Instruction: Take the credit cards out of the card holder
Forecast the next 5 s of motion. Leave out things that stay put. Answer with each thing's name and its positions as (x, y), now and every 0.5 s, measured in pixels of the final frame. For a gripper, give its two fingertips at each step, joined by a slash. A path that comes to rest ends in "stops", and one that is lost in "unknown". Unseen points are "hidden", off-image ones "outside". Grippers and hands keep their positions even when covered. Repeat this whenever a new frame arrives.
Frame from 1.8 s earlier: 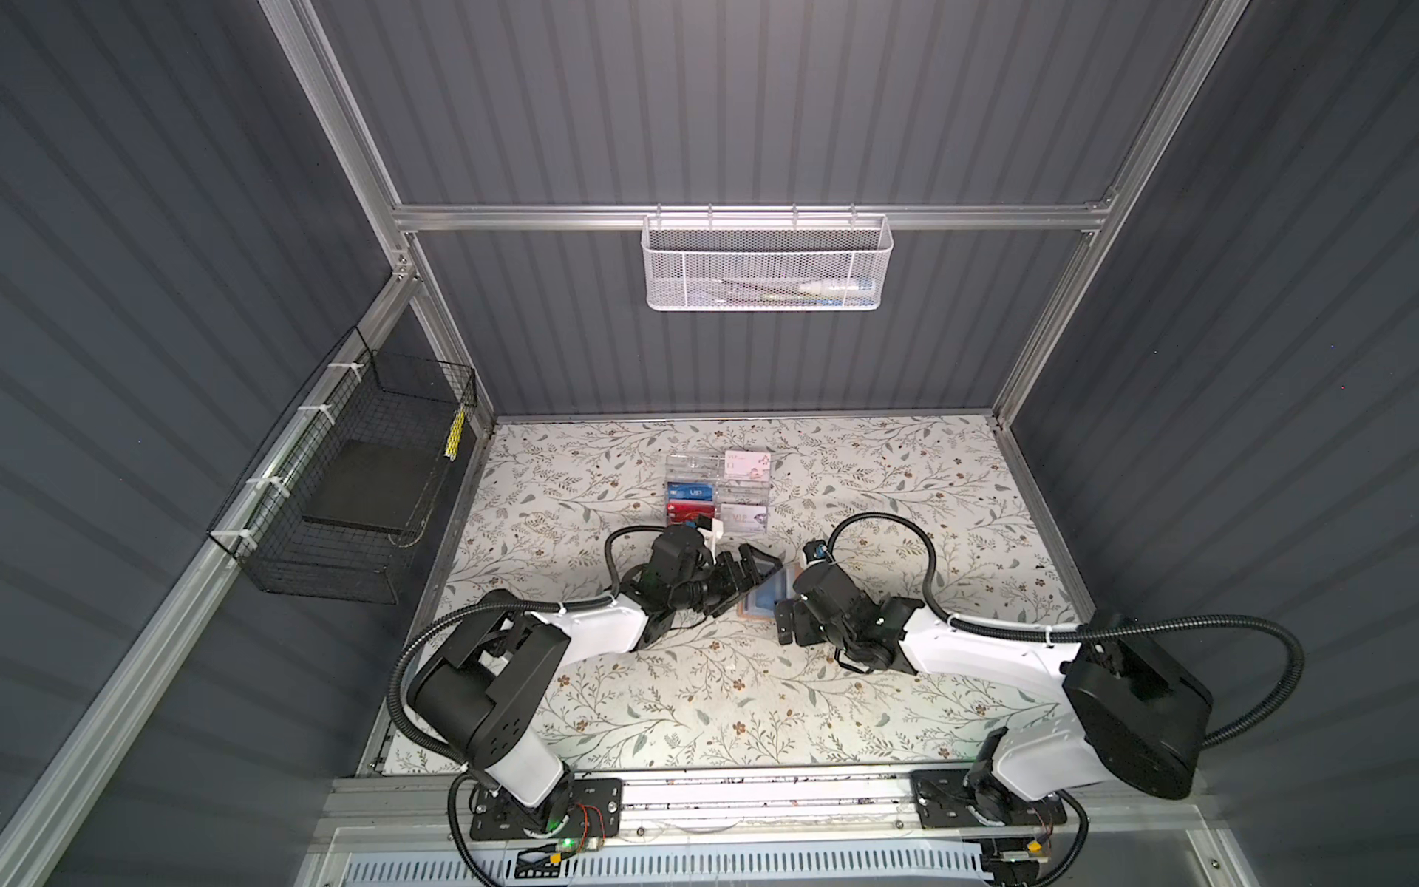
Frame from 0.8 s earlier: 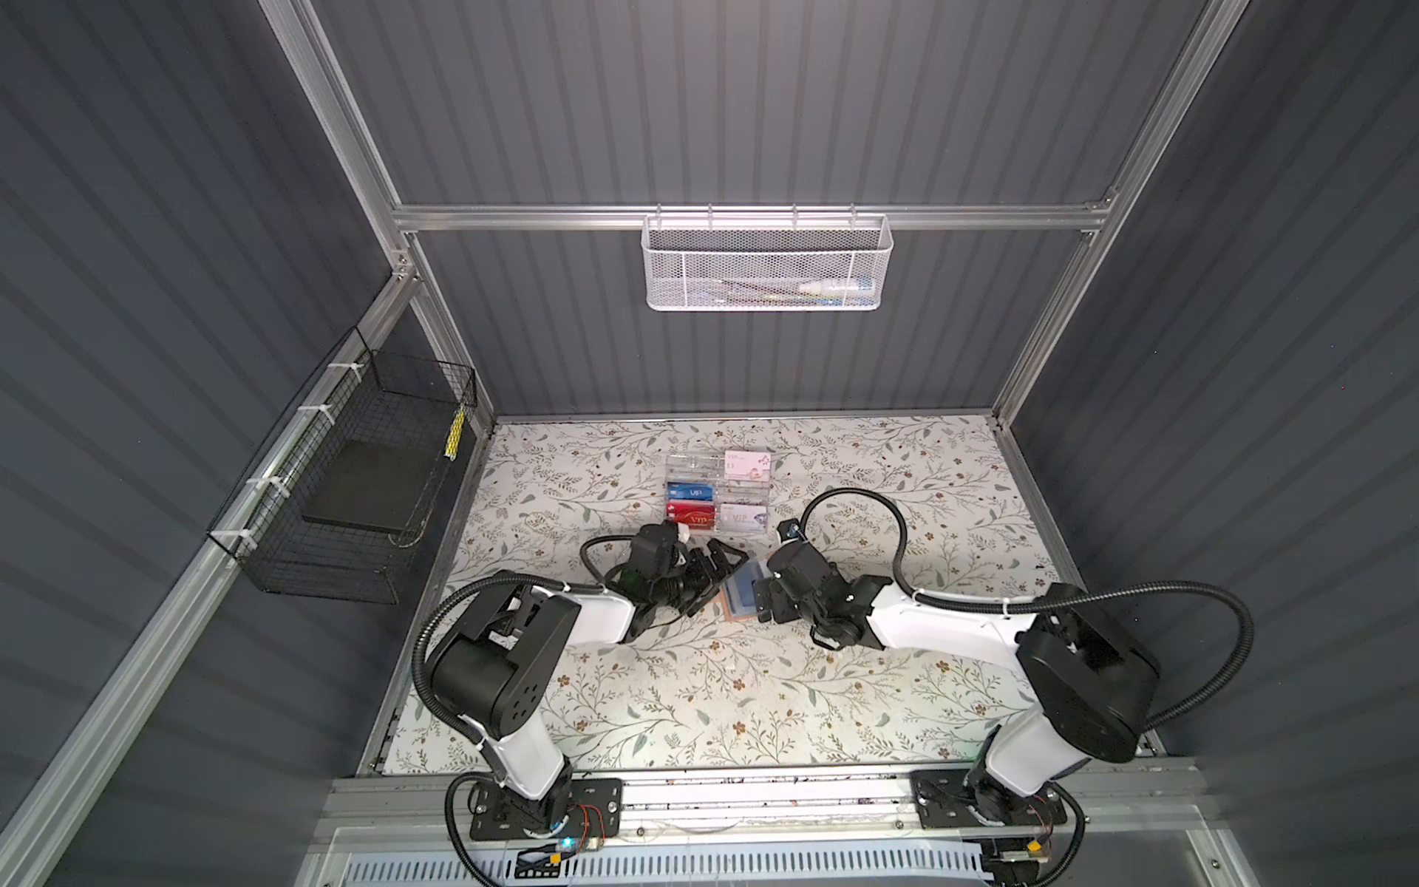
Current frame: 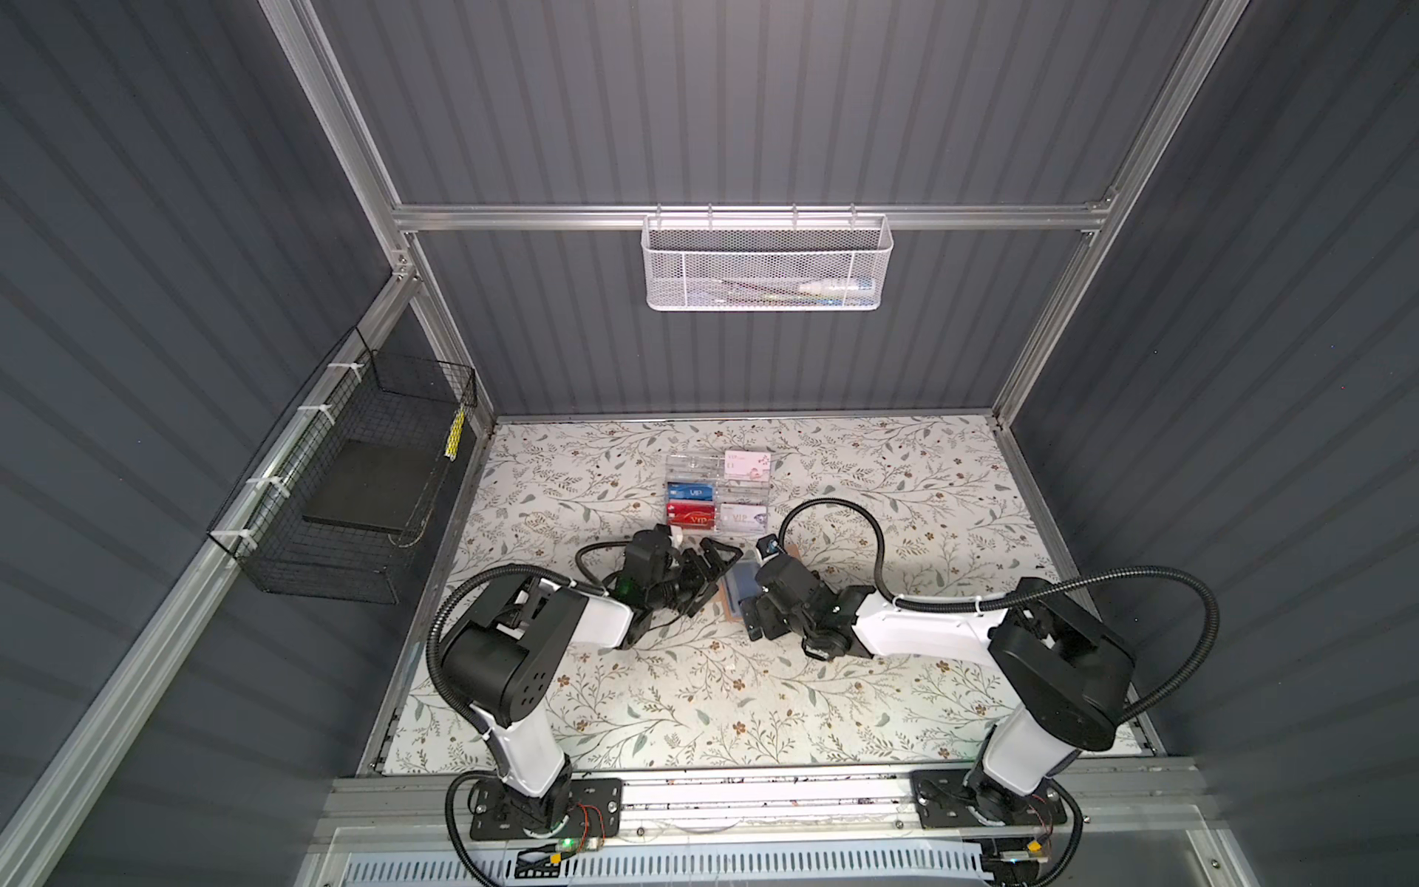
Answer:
robot's left gripper: (717, 585)/(740, 553) (718, 584)/(739, 551) (716, 583)/(736, 550) (716, 581)/(735, 549) (716, 581)/(735, 548) (716, 581)/(735, 548) (716, 581)/(735, 548) (709, 579)/(733, 546) (760, 551)/(785, 520) (759, 575)/(784, 541) (754, 571)/(776, 538)
robot's right gripper: (744, 607)/(793, 586) (739, 604)/(788, 583) (740, 602)/(789, 582) (746, 592)/(796, 575) (757, 588)/(807, 572) (772, 583)/(822, 570) (790, 584)/(841, 574) (794, 582)/(845, 576) (780, 574)/(823, 571) (773, 588)/(811, 587) (769, 587)/(806, 589)

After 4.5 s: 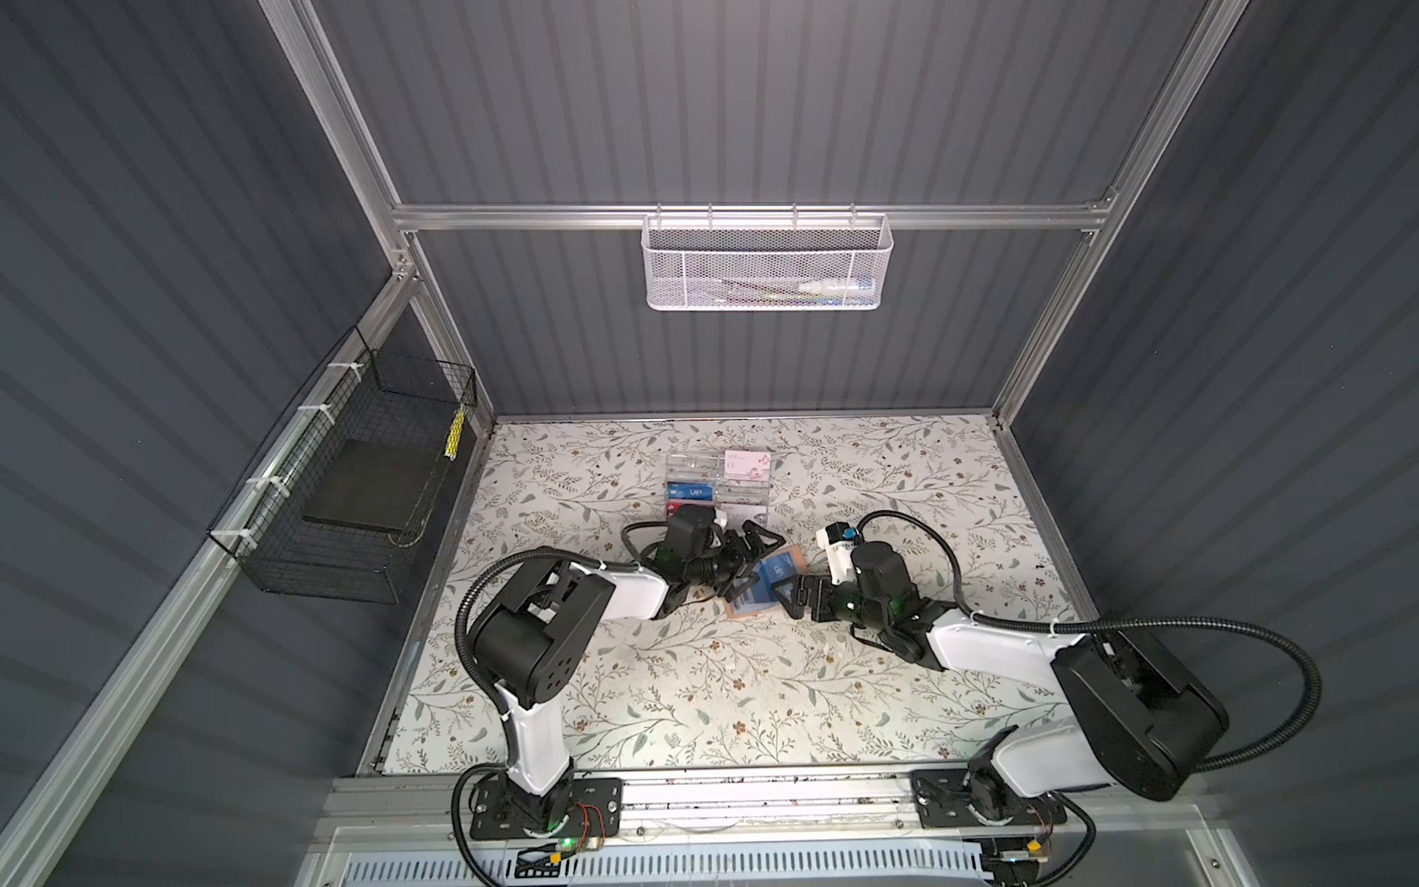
robot's left gripper: (759, 575)/(784, 541) (754, 571)/(776, 538) (755, 568)/(778, 533) (756, 571)/(780, 536) (749, 573)/(770, 539) (745, 573)/(766, 540) (746, 573)/(766, 540) (750, 577)/(772, 546) (752, 579)/(772, 552) (752, 584)/(766, 568) (752, 587)/(762, 575)
robot's right gripper: (773, 588)/(811, 587) (769, 587)/(806, 589) (771, 583)/(805, 587) (776, 586)/(807, 589) (779, 591)/(804, 594) (778, 593)/(794, 595) (779, 591)/(789, 594) (772, 591)/(780, 593) stops

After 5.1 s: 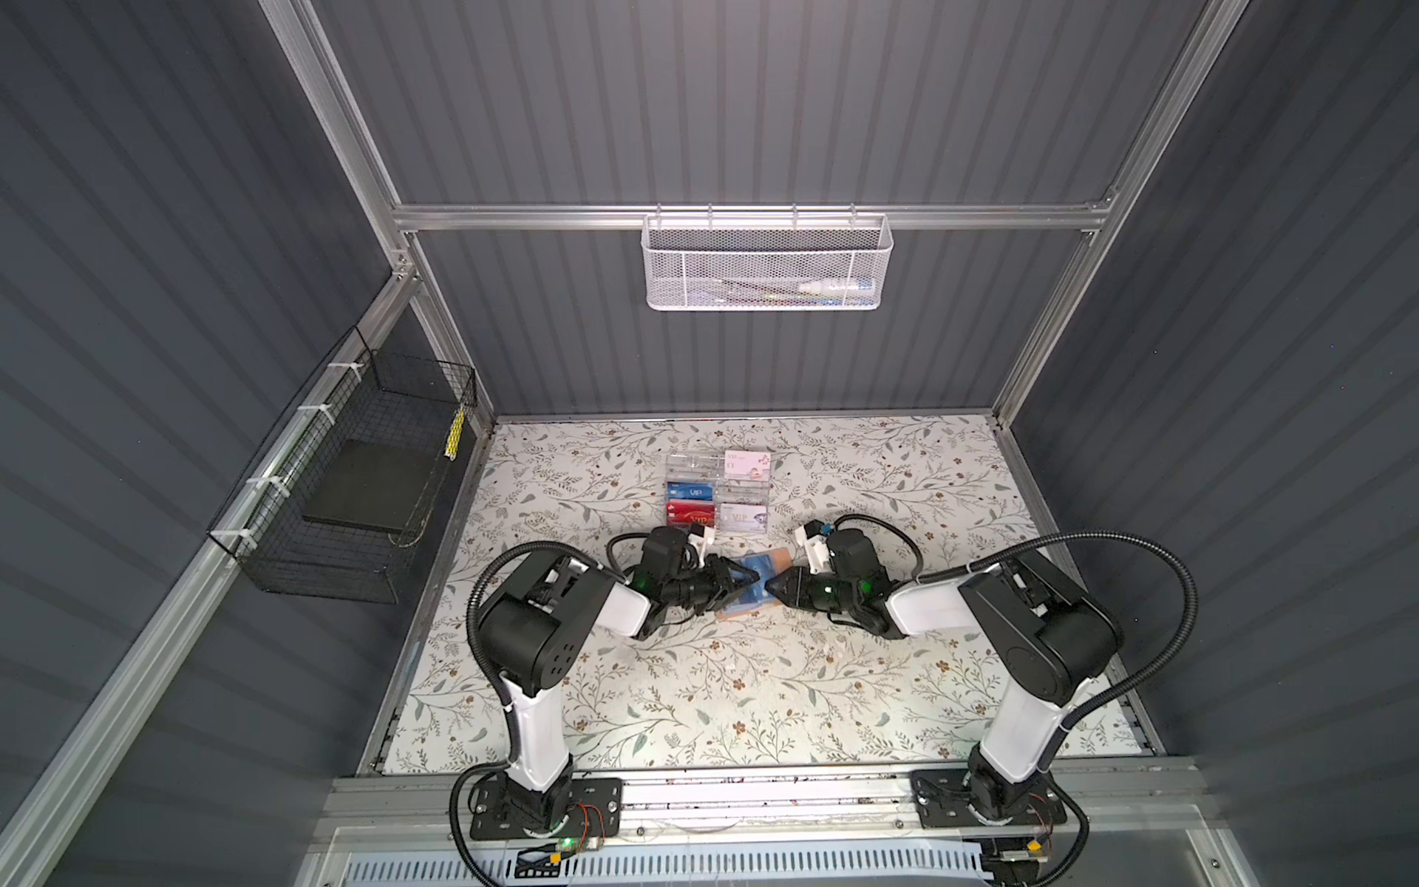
blue credit card: (758, 577) (756, 577) (756, 577) (756, 579) (752, 579) (746, 575) (740, 571) (734, 568) (718, 500) (706, 481) (702, 487)
robot's left gripper: (752, 587)/(760, 578) (752, 589)/(756, 585) (753, 590)/(754, 589) (753, 590)/(753, 589) (746, 590)/(746, 589) (736, 594)/(737, 594) (731, 587)/(733, 587) (725, 574)/(727, 573) (706, 505)/(707, 505) (694, 478)/(695, 479) (679, 471)/(680, 473)
robot's right gripper: (764, 587)/(774, 589) (763, 586)/(774, 589) (764, 587)/(777, 589) (769, 584)/(784, 587) (773, 585)/(788, 588) (772, 584)/(794, 588) (769, 576)/(801, 581) (772, 574)/(805, 578) (772, 550)/(814, 550) (767, 526)/(815, 523) (753, 513)/(800, 506)

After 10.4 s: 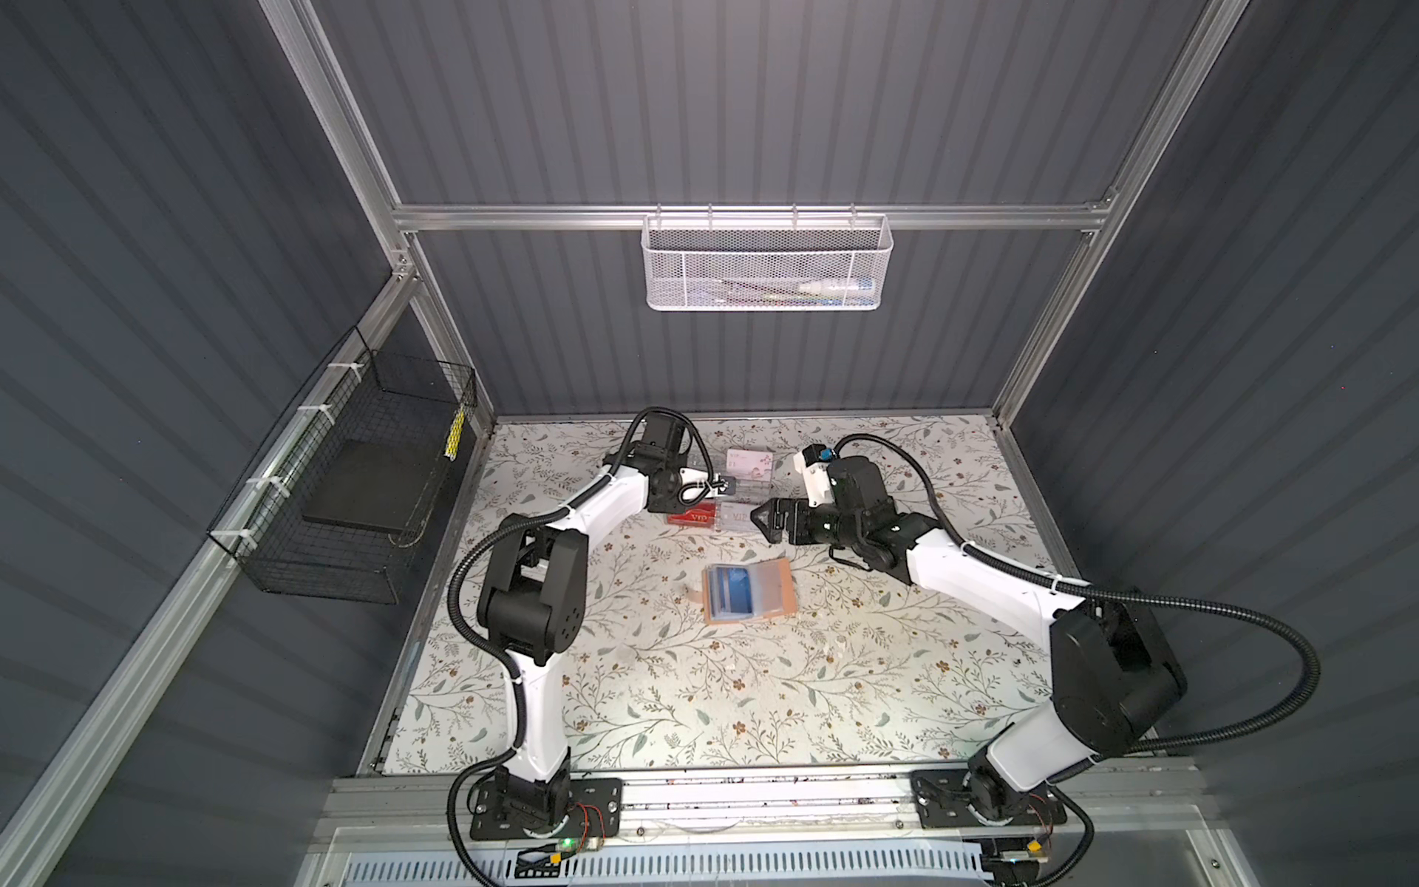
robot's left gripper: (684, 483)/(684, 491) (687, 478)/(686, 490) (686, 479)/(685, 493) (684, 481)/(684, 496) (684, 476)/(685, 493) (675, 436)/(690, 477) (626, 416)/(677, 438) (609, 460)/(654, 446) (637, 471)/(669, 454) (663, 467)/(695, 454) (670, 472)/(703, 460)

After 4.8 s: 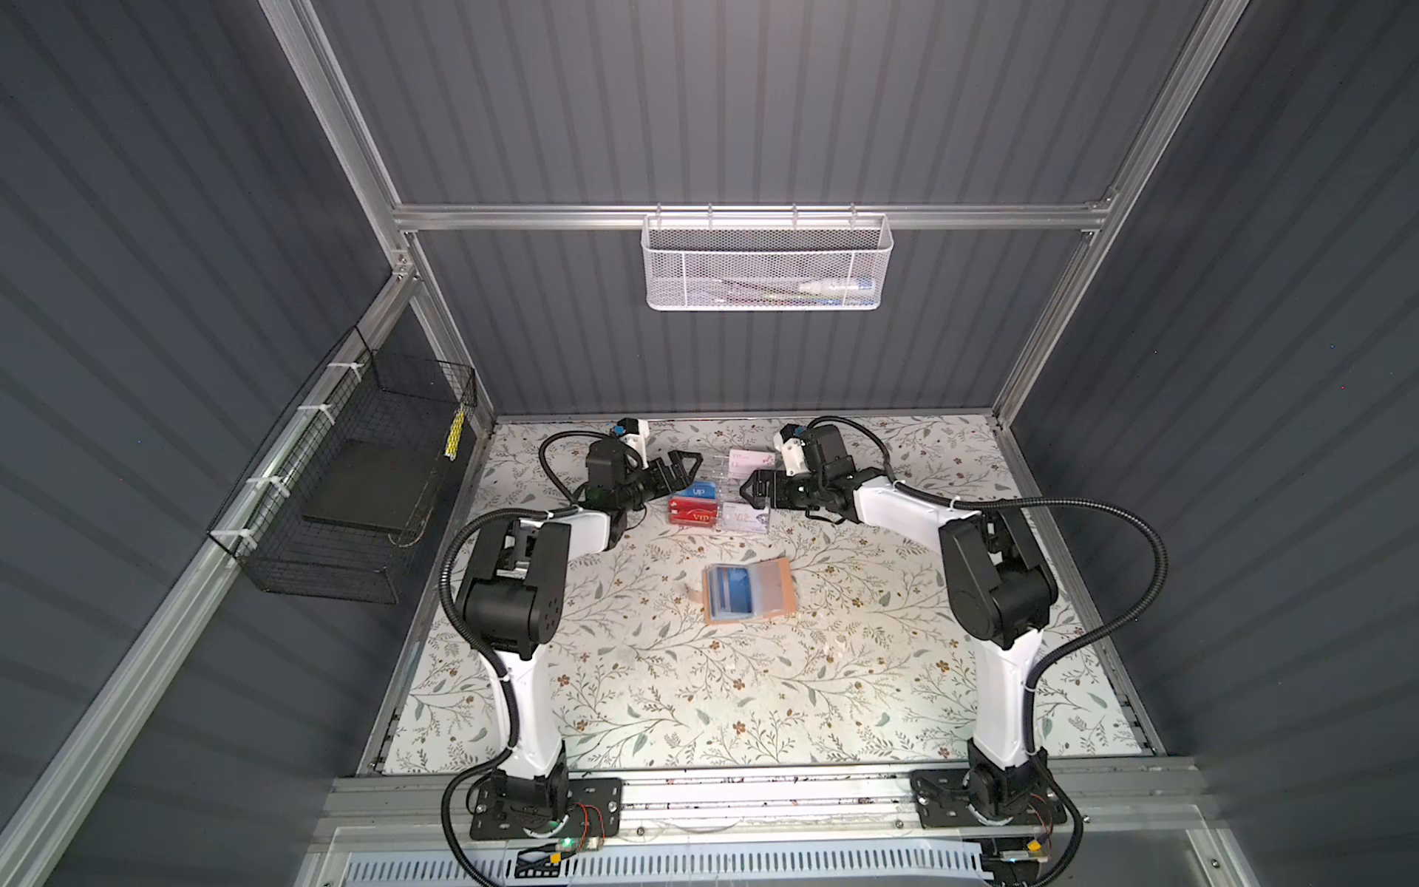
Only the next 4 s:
robot's left gripper: (669, 468)/(701, 457) (672, 489)/(706, 477) (673, 488)/(706, 477) (676, 498)/(710, 488) (660, 490)/(699, 479) (657, 513)/(696, 499) (706, 553)/(739, 533) (722, 571)/(753, 549) (721, 573)/(752, 551)
robot's right gripper: (740, 492)/(779, 494) (742, 487)/(781, 488) (737, 485)/(774, 484) (738, 486)/(775, 485) (745, 490)/(783, 490) (760, 514)/(801, 515) (755, 588)/(793, 588) (743, 605)/(774, 604) (736, 604)/(761, 604)

